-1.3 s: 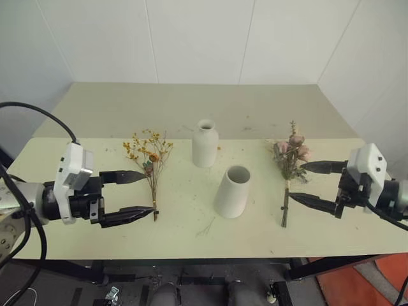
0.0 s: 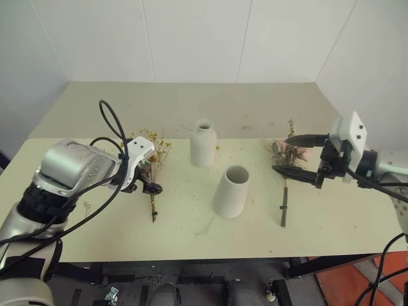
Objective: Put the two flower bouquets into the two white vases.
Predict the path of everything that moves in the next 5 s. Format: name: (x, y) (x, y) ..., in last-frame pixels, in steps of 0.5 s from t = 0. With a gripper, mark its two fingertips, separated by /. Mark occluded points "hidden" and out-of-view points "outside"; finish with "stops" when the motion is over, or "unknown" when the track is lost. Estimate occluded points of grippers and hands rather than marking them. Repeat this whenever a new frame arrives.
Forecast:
yellow dried flower bouquet: (150, 164) (150, 164) (152, 164) (139, 150) (166, 61) (199, 26) (218, 40) (222, 49) (219, 53) (216, 84) (215, 102)
left gripper: (144, 172)/(157, 189) (147, 176)/(159, 191) (152, 187)/(155, 191) (127, 178)/(129, 181) (162, 110)/(166, 112) (200, 75)/(202, 77) (215, 88)/(217, 89) (216, 96)/(219, 99) (213, 101)/(215, 103) (201, 104)/(210, 111) (176, 113)/(192, 131)
right gripper: (284, 141)/(272, 167) (279, 134)/(266, 161) (277, 133)/(265, 161) (277, 129)/(264, 156) (271, 133)/(259, 157) (277, 132)/(261, 150) (285, 130)/(266, 147) (289, 130)/(269, 146) (290, 132)/(270, 148) stops

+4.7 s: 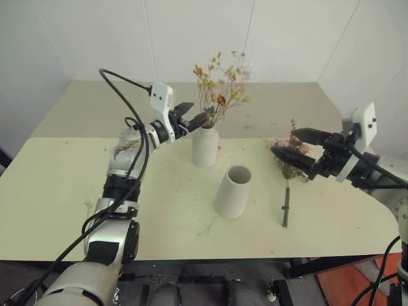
pink rose bouquet: (289, 164) (289, 164) (289, 164) (289, 165) (288, 166) (279, 124) (270, 82) (258, 55) (254, 66) (244, 95) (234, 113)
left gripper: (194, 104)/(208, 115) (164, 120)/(181, 142) (163, 140)/(170, 173) (165, 143)/(172, 176) (165, 143)/(172, 178) (165, 146)/(170, 181) (165, 149)/(168, 183) (164, 151)/(166, 185) stops
right gripper: (291, 132)/(270, 149) (291, 135)/(272, 152) (305, 171)/(284, 183) (297, 179)/(284, 184) (290, 181)/(287, 185) (272, 151)/(268, 155) (253, 121)/(250, 124) (235, 105)/(231, 108) (235, 113)/(231, 116) (235, 141)/(231, 143) (239, 149)/(224, 164)

